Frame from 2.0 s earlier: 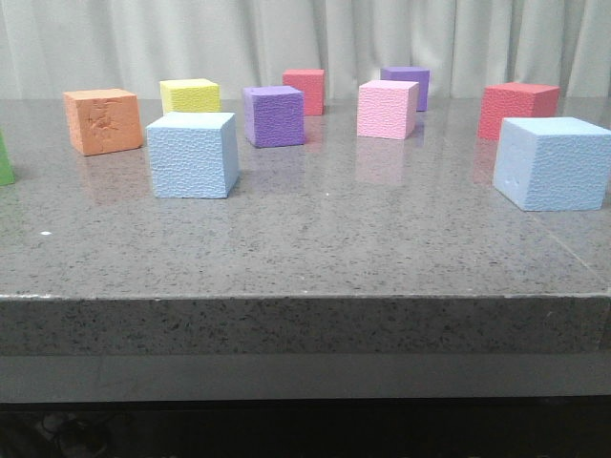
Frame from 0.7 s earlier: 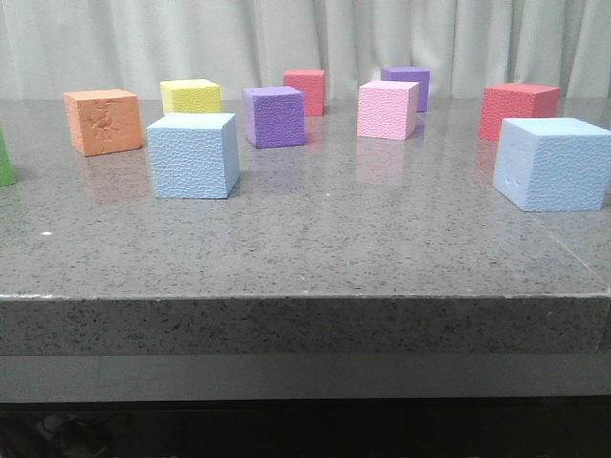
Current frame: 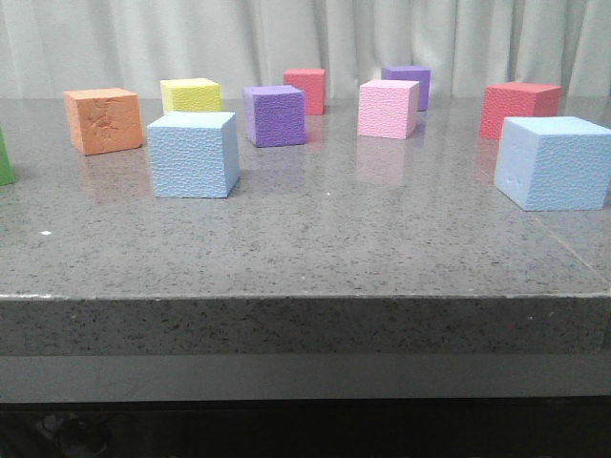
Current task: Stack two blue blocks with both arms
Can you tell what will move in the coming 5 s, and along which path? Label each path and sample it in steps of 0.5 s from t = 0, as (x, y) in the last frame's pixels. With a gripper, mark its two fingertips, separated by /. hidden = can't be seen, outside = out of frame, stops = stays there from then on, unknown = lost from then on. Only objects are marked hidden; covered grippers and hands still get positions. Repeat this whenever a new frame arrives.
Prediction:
light blue foam block: (553, 162) (553, 162) (553, 162) (552, 158) (522, 129) (409, 92) (330, 144) (328, 153) stops
robot's right gripper: outside outside (557, 54)/outside (501, 139)/(576, 147) (490, 104)/(544, 105) (375, 83)/(396, 79) (312, 146)/(315, 124) (308, 151)/(314, 121) outside outside outside

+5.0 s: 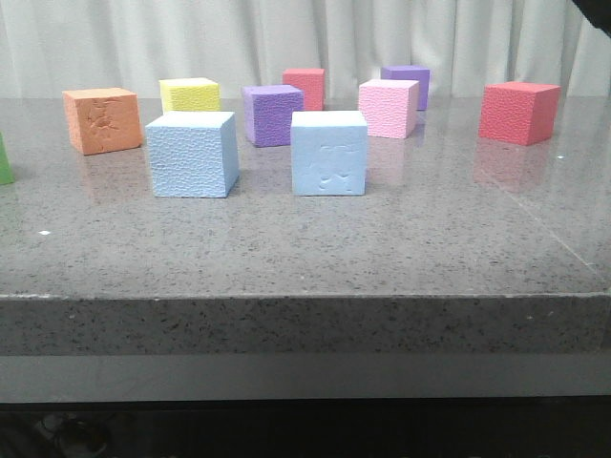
light blue foam block: (193, 155) (193, 155) (193, 155) (193, 149) (257, 92) (320, 37) (320, 57) (325, 70) (328, 78) stops
robot's left gripper: outside (111, 28)/(179, 25) (165, 136)/(229, 138) (175, 142)/(222, 145) (242, 20)/(264, 30) (319, 15)/(325, 31) (324, 37)/(325, 59) (328, 51)/(327, 76) (328, 46)/(327, 77) outside outside

